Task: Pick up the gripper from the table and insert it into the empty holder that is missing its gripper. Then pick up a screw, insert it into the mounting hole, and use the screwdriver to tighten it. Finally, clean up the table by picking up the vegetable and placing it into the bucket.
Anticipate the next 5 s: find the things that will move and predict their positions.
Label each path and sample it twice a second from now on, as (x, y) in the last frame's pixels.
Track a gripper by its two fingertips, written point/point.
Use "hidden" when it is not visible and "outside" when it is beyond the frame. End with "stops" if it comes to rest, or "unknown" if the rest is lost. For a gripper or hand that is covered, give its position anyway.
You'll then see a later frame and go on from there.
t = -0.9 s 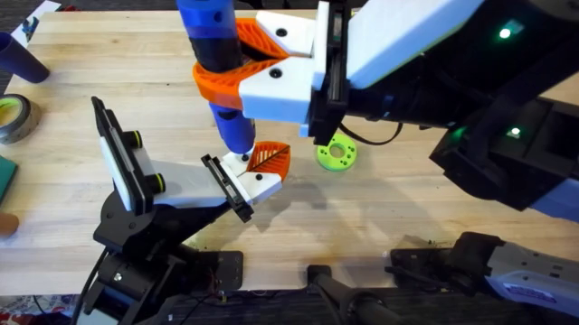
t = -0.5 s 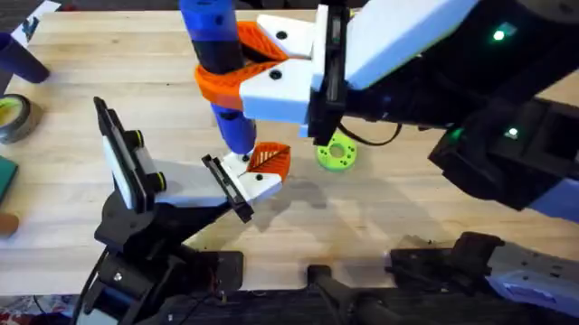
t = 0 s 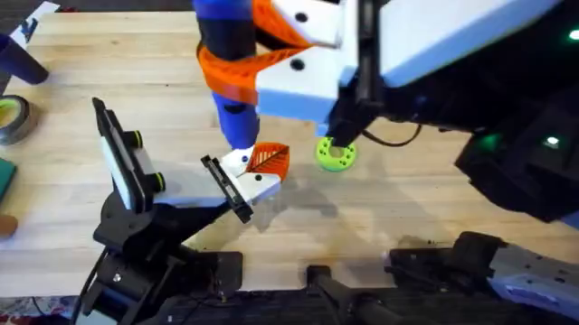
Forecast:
blue electric screwdriver: (230, 54) (242, 43) (237, 59) (230, 68) (225, 70) (225, 71) (228, 61) (256, 26) (347, 58) (394, 100) (396, 121)
right gripper: (200, 52)/(214, 14) (211, 38)/(224, 0) (208, 58)/(219, 20) (203, 67)/(212, 33) (199, 68)/(208, 39) (199, 70)/(207, 42) (201, 57)/(210, 33) (227, 12)/(239, 6) (329, 43)/(336, 33) (374, 91)/(384, 79) (364, 123)/(384, 102)

